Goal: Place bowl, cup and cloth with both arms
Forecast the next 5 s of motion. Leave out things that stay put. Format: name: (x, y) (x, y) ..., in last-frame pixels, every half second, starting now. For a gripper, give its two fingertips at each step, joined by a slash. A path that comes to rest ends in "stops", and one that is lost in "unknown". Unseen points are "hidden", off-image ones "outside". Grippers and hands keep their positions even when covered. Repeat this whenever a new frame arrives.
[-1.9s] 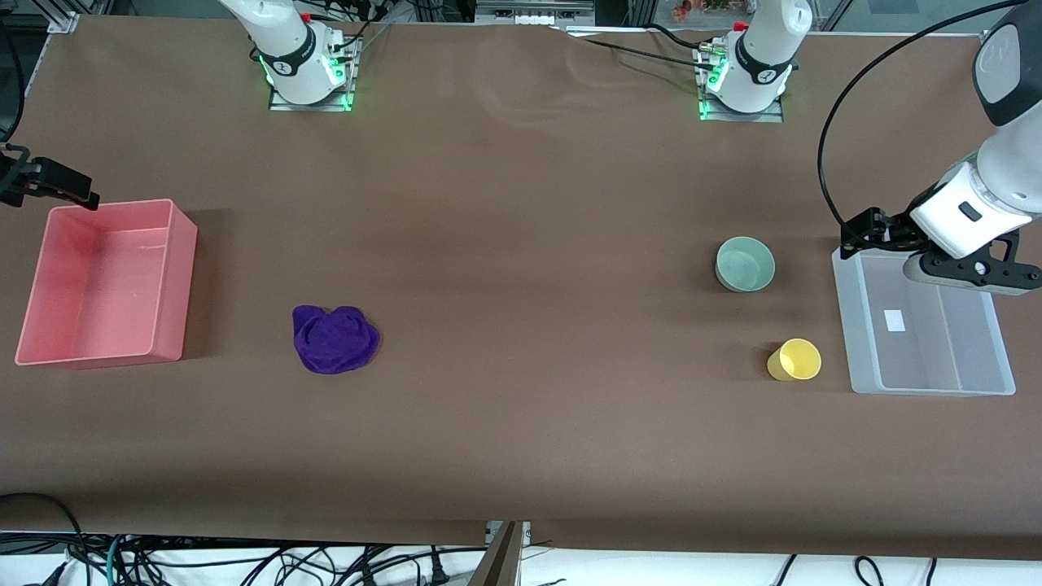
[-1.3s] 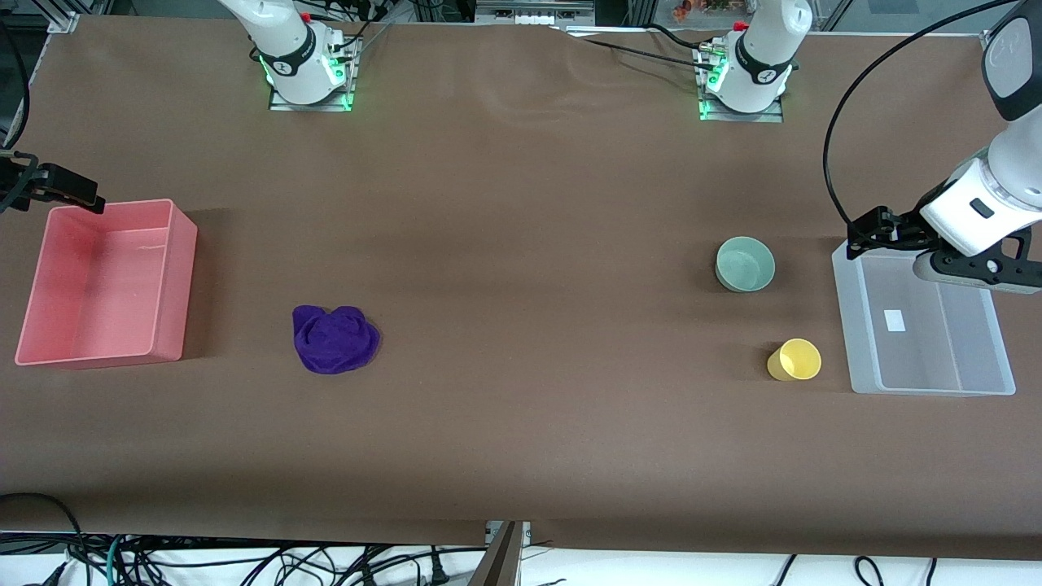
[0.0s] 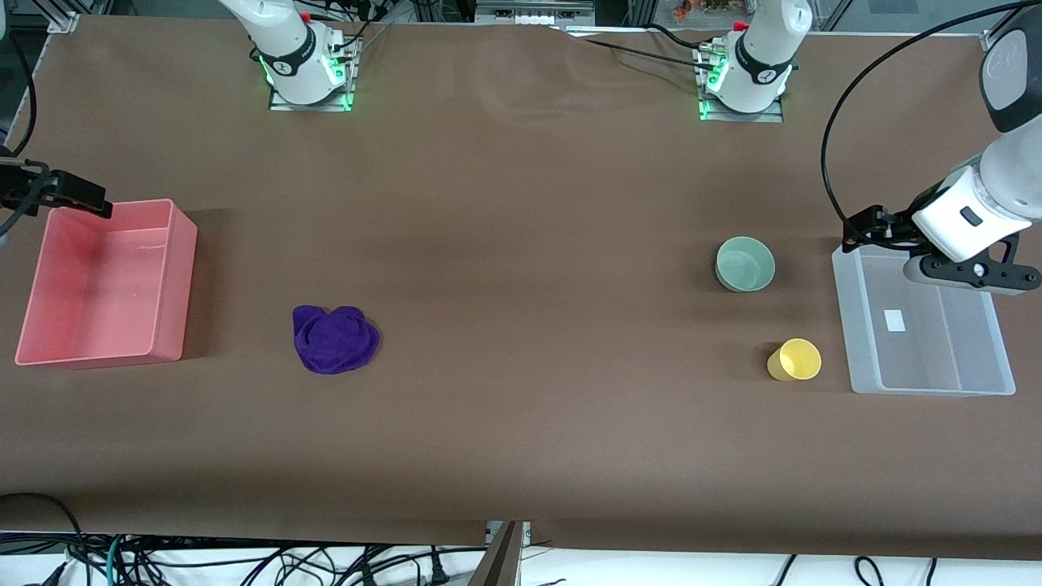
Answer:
purple cloth: (335, 339) (335, 339) (335, 339) (335, 339) (335, 339) (332, 341) (245, 312) (158, 283) (108, 267) (137, 280) (137, 280)
green bowl: (744, 264) (744, 264) (744, 264) (744, 264) (745, 264) (749, 267) (805, 278) (861, 288) (901, 298) stops
robot's left gripper: (846, 246)/(908, 255) (837, 247)/(896, 255) (787, 259)/(834, 272) (756, 261)/(793, 284) (753, 273)/(774, 289) (769, 284)/(771, 285) (849, 278)/(850, 279) (942, 294)/(944, 294) (923, 311)/(931, 317) (935, 307)/(972, 337) (843, 325)/(882, 360)
robot's right gripper: (39, 209)/(106, 211) (81, 229)/(145, 228) (179, 282)/(229, 279) (253, 327)/(299, 320) (306, 345)/(346, 336) (314, 343)/(321, 341) (176, 297)/(180, 296) (32, 241)/(35, 240) (83, 259)/(87, 258) (53, 275)/(92, 266) (77, 256)/(140, 241)

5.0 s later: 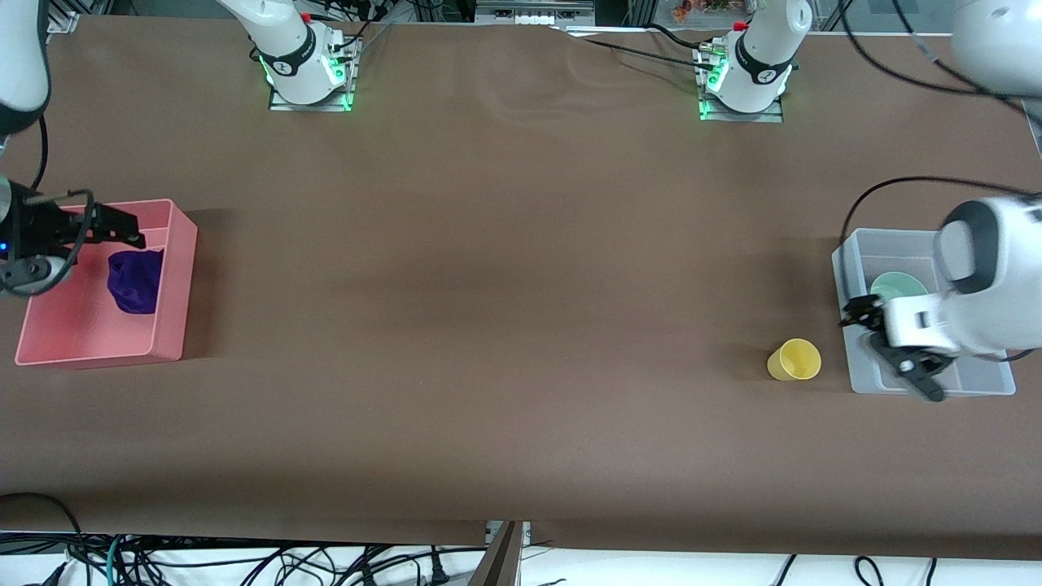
yellow cup: (795, 360) (795, 358) (809, 348) (870, 315) (920, 294) (919, 296) (905, 300) stops
robot's left gripper: (849, 322)/(889, 358) (811, 351)/(840, 377) (811, 363)/(813, 365) (850, 346)/(852, 347) (961, 299)/(962, 300) (935, 299)/(937, 301) (923, 296)/(945, 314) (925, 286)/(974, 321) (881, 240)/(945, 260) (874, 236)/(935, 236) (872, 223)/(935, 225)
robot's right gripper: (77, 258)/(139, 243) (16, 236)/(91, 223) (18, 207)/(91, 202) (23, 207)/(94, 202) (23, 207)/(95, 202) stops

